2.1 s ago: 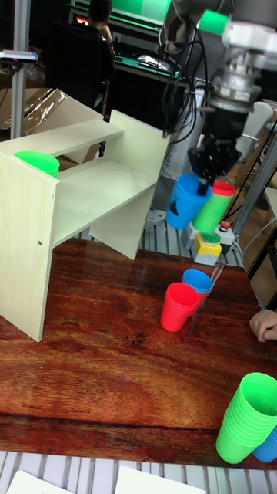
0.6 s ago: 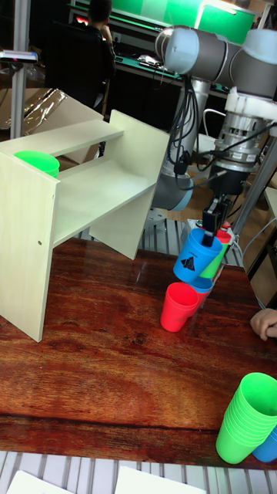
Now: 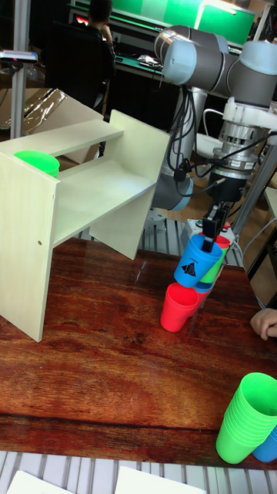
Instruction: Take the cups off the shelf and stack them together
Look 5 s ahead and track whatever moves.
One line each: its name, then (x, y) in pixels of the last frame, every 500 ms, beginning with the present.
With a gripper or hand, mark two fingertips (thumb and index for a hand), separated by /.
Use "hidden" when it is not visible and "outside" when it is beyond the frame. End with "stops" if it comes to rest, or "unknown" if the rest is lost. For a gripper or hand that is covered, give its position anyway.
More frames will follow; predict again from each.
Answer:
blue cup with black logo: (197, 260) (196, 263) (196, 264) (195, 264) (192, 261) (191, 263) (192, 269) (188, 273) (183, 277) (176, 284) (170, 290)
green cup with nested red cup: (211, 258) (210, 260) (209, 262) (208, 261) (205, 258) (204, 259) (204, 264) (199, 267) (194, 270) (194, 278) (195, 284)
red cup: (179, 306) (179, 306) (179, 306) (176, 304) (174, 303) (174, 303) (173, 303) (173, 301) (172, 300) (169, 299) (167, 298)
red cup with nested blue cup: (193, 292) (193, 292) (193, 292) (192, 291) (191, 291) (191, 290) (192, 290) (191, 289) (190, 287) (190, 290) (190, 291)
black robot gripper: (206, 251)/(209, 247) (206, 253)/(208, 249) (205, 255)/(208, 250) (204, 254)/(207, 250) (201, 252)/(204, 247) (200, 254)/(203, 250) (200, 259)/(203, 255) (195, 263)/(198, 259) (190, 267)/(193, 262) (189, 268)/(194, 262) (189, 269)/(195, 262)
human hand: (268, 333)/(265, 339) (261, 324)/(258, 329) (233, 338)/(216, 328) (209, 345)/(183, 325) (204, 343)/(180, 322) (206, 344)/(181, 325) (211, 344)/(189, 329) (230, 340)/(216, 333) (249, 335)/(244, 337) (250, 337)/(244, 339) (250, 338)/(244, 340)

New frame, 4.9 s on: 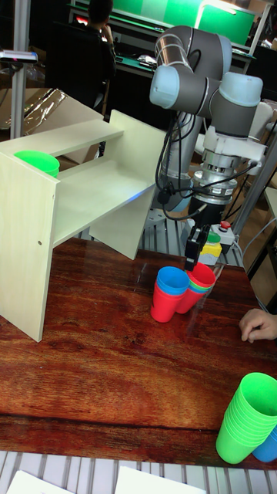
black robot gripper: (189, 270)/(195, 262) (191, 265)/(194, 261) (186, 245)/(189, 241) (181, 224)/(185, 221) (177, 210)/(180, 208) (173, 206)/(177, 204) (167, 202)/(171, 200) (159, 198)/(163, 196) (159, 199)/(164, 197) (137, 179)/(142, 177) (100, 145)/(105, 144)

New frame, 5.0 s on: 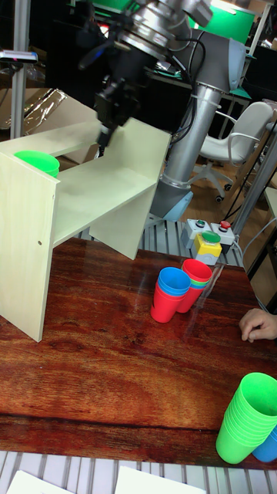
green cup with black logo: (36, 182) (36, 182) (36, 182) (36, 182) (36, 182) (36, 182) (36, 182) (36, 181) (35, 180) (53, 175) (99, 165)
black robot gripper: (100, 145)/(105, 144) (100, 146)/(105, 145) (100, 146)/(105, 145) (90, 139)/(95, 138) (72, 139)/(85, 137) (53, 140)/(76, 138) (46, 145)/(69, 143) (47, 154)/(63, 151) (47, 162)/(58, 160) (66, 160)/(74, 159) (112, 148)/(119, 148)

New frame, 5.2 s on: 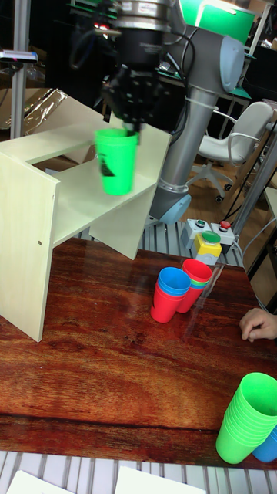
green cup with black logo: (117, 161) (128, 172) (120, 172) (104, 165) (91, 159) (110, 167) (114, 168) (104, 162) (114, 165) (136, 175) (158, 185)
black robot gripper: (131, 143)/(137, 144) (143, 156)/(149, 156) (133, 158)/(140, 159) (118, 152)/(125, 154) (106, 146)/(113, 148) (123, 154)/(130, 156) (126, 155)/(133, 157) (117, 149)/(124, 151) (127, 153)/(134, 155) (149, 163)/(155, 164) (171, 172)/(177, 174)

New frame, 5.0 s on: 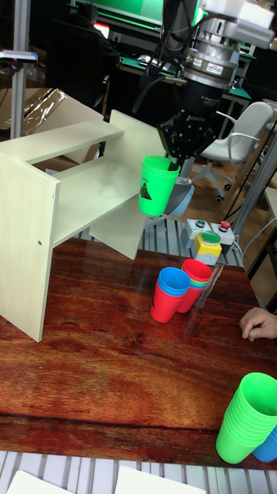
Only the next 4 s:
green cup with black logo: (158, 185) (165, 188) (173, 196) (177, 219) (181, 242) (179, 259) (175, 275) (173, 284) (173, 284)
black robot gripper: (171, 172)/(177, 174) (178, 176)/(184, 176) (185, 184)/(191, 183) (189, 208)/(194, 207) (194, 233)/(198, 231) (191, 243)/(197, 241) (186, 250)/(195, 248) (187, 236)/(195, 235) (193, 201)/(197, 200)

